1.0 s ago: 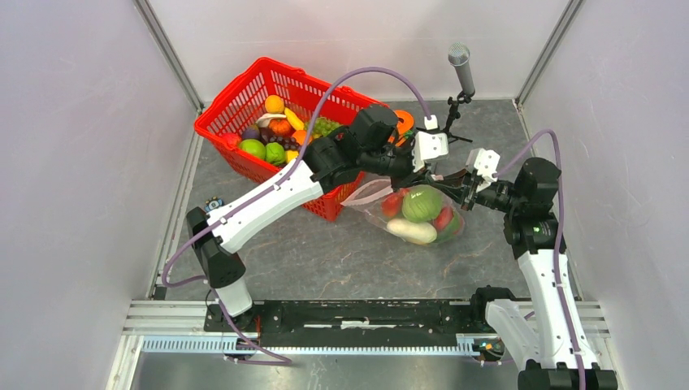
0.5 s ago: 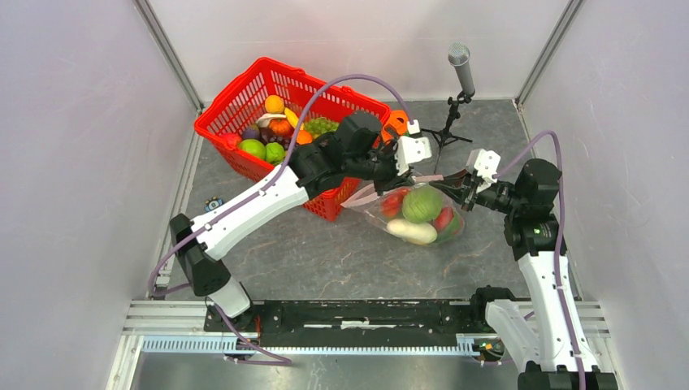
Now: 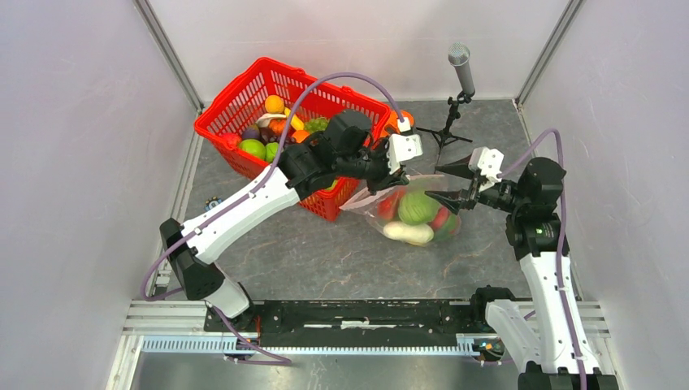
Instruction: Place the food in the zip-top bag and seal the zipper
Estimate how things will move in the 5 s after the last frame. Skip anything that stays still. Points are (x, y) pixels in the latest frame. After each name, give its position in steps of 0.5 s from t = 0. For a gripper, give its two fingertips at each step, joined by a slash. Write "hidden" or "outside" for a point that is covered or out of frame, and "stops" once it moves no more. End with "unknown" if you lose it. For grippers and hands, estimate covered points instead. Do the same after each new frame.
clear zip-top bag of toy food: (409, 210) (401, 214) (400, 214) (409, 209) (417, 202) (418, 198) (432, 187) (441, 193) (455, 145) (419, 218) (401, 257)
robot's left gripper: (408, 179)/(408, 181) (409, 180)/(410, 183) (401, 182)/(402, 184) (387, 186)/(387, 189) (372, 191)/(373, 193) (367, 187)/(368, 189) (357, 171)/(370, 196) (346, 156)/(367, 184) (317, 144)/(345, 165) (320, 143)/(348, 163) (314, 142)/(343, 162)
robot's right gripper: (426, 191)/(436, 168) (416, 184)/(417, 179) (420, 175)/(420, 175) (430, 169)/(430, 169) (446, 158)/(446, 158) (451, 155)/(451, 155) (456, 153)/(456, 153) (480, 147)/(480, 147) (462, 143)/(462, 143) (423, 226)/(436, 204) (428, 218)/(436, 215)

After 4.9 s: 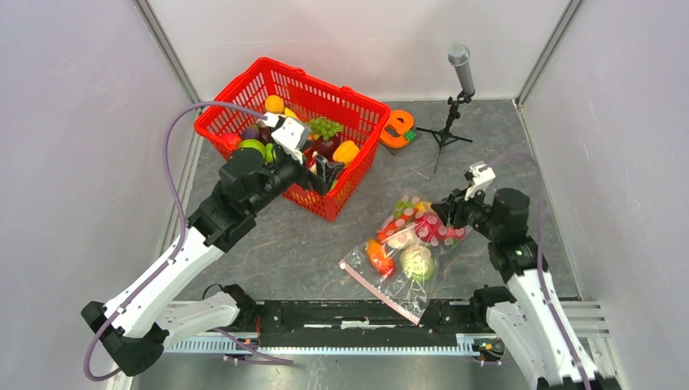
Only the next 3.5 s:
robot's left gripper: (314, 142)/(343, 162) (321, 145)/(349, 165) (309, 145)/(340, 160) (253, 146)/(285, 143) (228, 168)/(259, 155) (224, 170)/(254, 155) (224, 170)/(254, 155) (226, 163)/(256, 148)
robot's right gripper: (432, 205)/(441, 200) (419, 229)/(429, 223) (438, 191)/(468, 180) (474, 173)/(511, 176) (478, 166)/(512, 172) (482, 155)/(516, 164) (475, 157)/(508, 164) (472, 160)/(507, 162)

